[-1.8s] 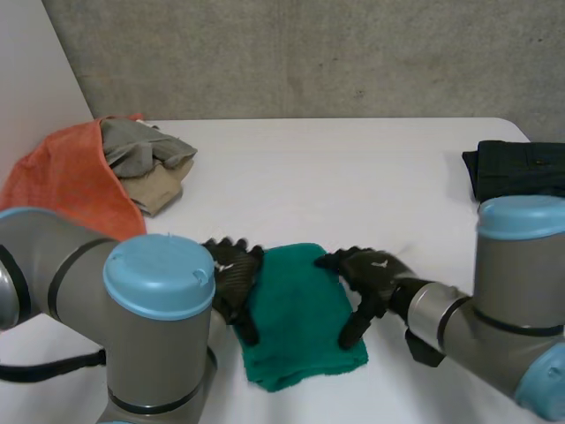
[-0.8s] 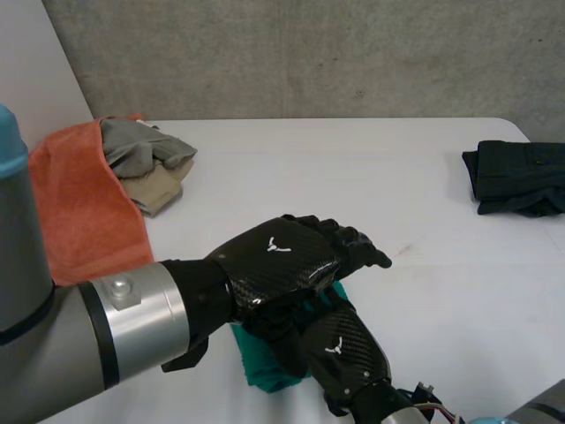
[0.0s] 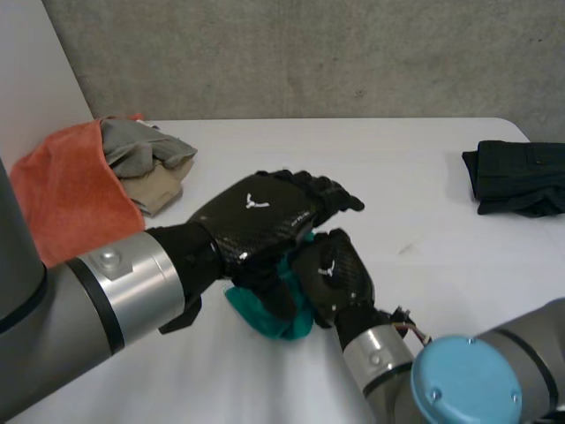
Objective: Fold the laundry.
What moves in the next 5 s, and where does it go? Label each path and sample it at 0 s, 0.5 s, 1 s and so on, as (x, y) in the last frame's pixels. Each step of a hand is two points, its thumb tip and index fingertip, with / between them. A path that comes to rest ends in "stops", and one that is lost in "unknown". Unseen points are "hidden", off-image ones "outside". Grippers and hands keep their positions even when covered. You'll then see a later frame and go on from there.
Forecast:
green towel: (284, 283) (502, 102) (544, 101) (541, 145) (540, 163) stops
orange towel: (69, 221) (69, 221) (69, 221) (69, 221) (69, 221) (69, 221) (69, 221) (69, 221) (58, 128) (234, 216) (305, 252)
gray towel: (139, 148) (139, 148) (139, 148) (139, 148) (139, 148) (139, 148) (139, 148) (139, 148) (134, 125) (157, 157) (166, 170)
left robot hand: (288, 314)/(361, 207) (295, 230)/(356, 110) (282, 186)/(329, 57) (265, 150)/(296, 16) (183, 157)/(198, 56) (58, 192)/(57, 148) (96, 155)/(94, 83) (97, 195)/(96, 148) (40, 7)/(46, 0) (247, 160)/(272, 86) (194, 175)/(212, 87)
right robot hand: (320, 320)/(293, 263) outside outside outside outside (416, 255)/(387, 179) (426, 252)/(401, 174) (427, 259)/(401, 185) (433, 253)/(408, 177) (450, 238)/(434, 158) (396, 287)/(359, 203)

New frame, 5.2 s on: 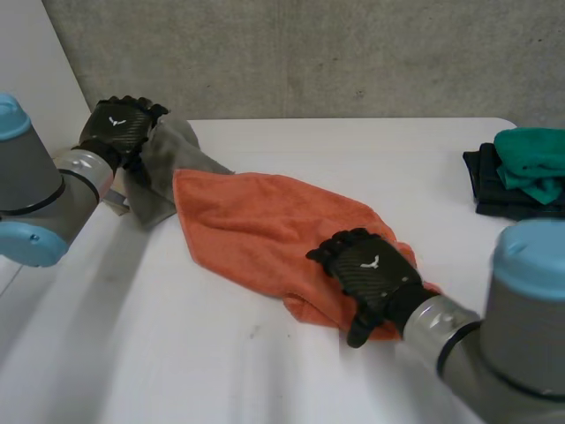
orange towel: (305, 252) (305, 253) (305, 254) (300, 251) (291, 253) (294, 267) (298, 282) (298, 283) (298, 283) (281, 158) (293, 153)
gray towel: (166, 170) (138, 173) (122, 175) stops
left robot hand: (146, 183)/(166, 111) (98, 169)/(100, 99) (124, 196)/(134, 124) (241, 261)/(283, 187) (283, 284)/(327, 209) (260, 296)/(296, 209) (237, 308)/(265, 209) (259, 304)/(305, 222) (280, 279)/(317, 230) (198, 125)/(213, 103) (188, 166)/(203, 128)
right robot hand: (354, 342)/(309, 255) (363, 320)/(326, 237) (387, 309)/(357, 229) (397, 289)/(375, 228) (372, 256)/(350, 213) (381, 266)/(347, 207) (389, 275)/(344, 200) (415, 258)/(361, 191) (396, 240)/(357, 201) (439, 113)/(423, 95) (472, 136)/(458, 98)

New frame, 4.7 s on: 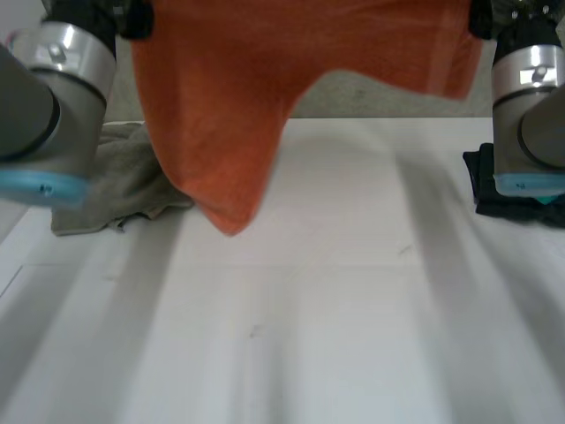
orange towel: (269, 75) (308, 205) (313, 237) (317, 238) (319, 220) (321, 197) (323, 141) (325, 64) (339, 129) (335, 260) (331, 246)
left robot hand: (141, 31)/(148, 18) (219, 256)/(240, 202) (199, 268)/(224, 185) (186, 263)/(212, 180) (156, 216)/(175, 153) (120, 155)/(131, 116) outside outside (116, 146)/(117, 127) (127, 308)/(133, 284) (134, 238)/(141, 208)
right robot hand: (481, 32)/(473, 18) (466, 206)/(448, 152) (459, 273)/(419, 214) (433, 297)/(400, 255) (477, 245)/(454, 213) (539, 176)/(526, 150) outside outside (555, 102)/(548, 78) (554, 260)/(539, 231) (521, 209)/(506, 180)

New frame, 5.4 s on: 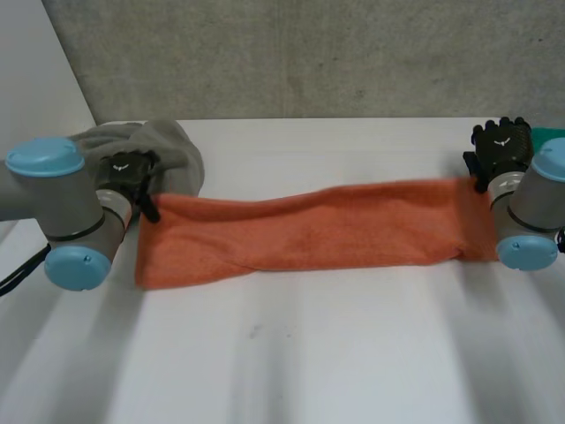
orange towel: (322, 233) (322, 233) (333, 234) (344, 234) (334, 247) (320, 253) (304, 255) (287, 256) (280, 256) (280, 255) (279, 244)
left robot hand: (155, 218)/(156, 158) (147, 229)/(156, 147) (156, 234)/(163, 148) (164, 239)/(169, 150) (201, 243)/(213, 152) (222, 254)/(235, 167) (234, 269)/(242, 190) (245, 284)/(250, 213) (257, 282)/(280, 206) (269, 269)/(327, 178) (270, 251)/(328, 154)
right robot hand: (479, 188)/(467, 156) (508, 253)/(477, 185) (431, 239)/(396, 186) (355, 225)/(314, 187) (393, 266)/(359, 207) (390, 282)/(362, 216) (359, 280)/(338, 216) (328, 279)/(313, 216) (309, 287)/(292, 224) (298, 303)/(273, 239) (295, 284)/(270, 235)

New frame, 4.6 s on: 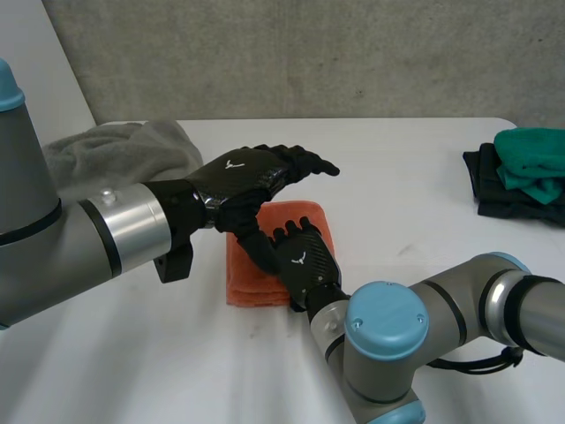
orange towel: (280, 254) (279, 241) (375, 205) (496, 163) (544, 145) stops
gray towel: (122, 175) (122, 175) (122, 175) (122, 175) (122, 175) (122, 175) (162, 203) (230, 249) (298, 296) (323, 312) (321, 309)
left robot hand: (272, 267)/(336, 172) (270, 248)/(326, 149) (278, 233)/(330, 130) (289, 219)/(337, 112) (252, 192)/(289, 88) (138, 149)/(153, 63) (133, 158)/(143, 78) (199, 200)/(216, 118) (266, 242)/(289, 159) (268, 308)/(297, 227) (227, 390)/(261, 313)
right robot hand: (296, 306)/(269, 242) (294, 279)/(271, 233) outside outside outside (418, 134)/(395, 42) (425, 151)/(404, 61) (435, 180)/(419, 94) (445, 209)/(434, 127) (436, 239)/(426, 174) (413, 272)/(401, 231)

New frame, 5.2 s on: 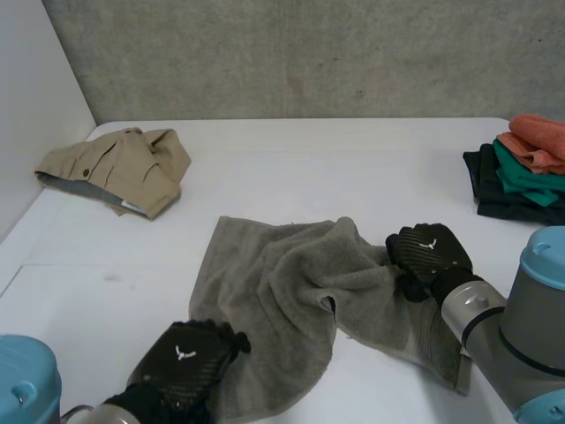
gray towel: (320, 307) (320, 305) (318, 302) (318, 297) (329, 291) (340, 284) (324, 272) (315, 264) (302, 255) (287, 246) (279, 240)
left robot hand: (210, 422)/(246, 347) (214, 410)/(247, 343) (215, 409)/(250, 344) (209, 414)/(250, 347) (192, 372)/(222, 322) (175, 331)/(193, 297) (174, 271)/(184, 246) (164, 239)/(171, 216) (156, 218)/(161, 196) (144, 202)/(149, 181) (137, 193)/(141, 172)
right robot hand: (403, 284)/(391, 254) (408, 278)/(396, 249) (410, 266)/(398, 239) (411, 251)/(397, 225) (429, 251)/(409, 223) (447, 251)/(421, 221) (431, 210)/(404, 149) (472, 288)/(440, 218) (456, 293)/(427, 237) (441, 255)/(423, 220) (434, 230)/(424, 208)

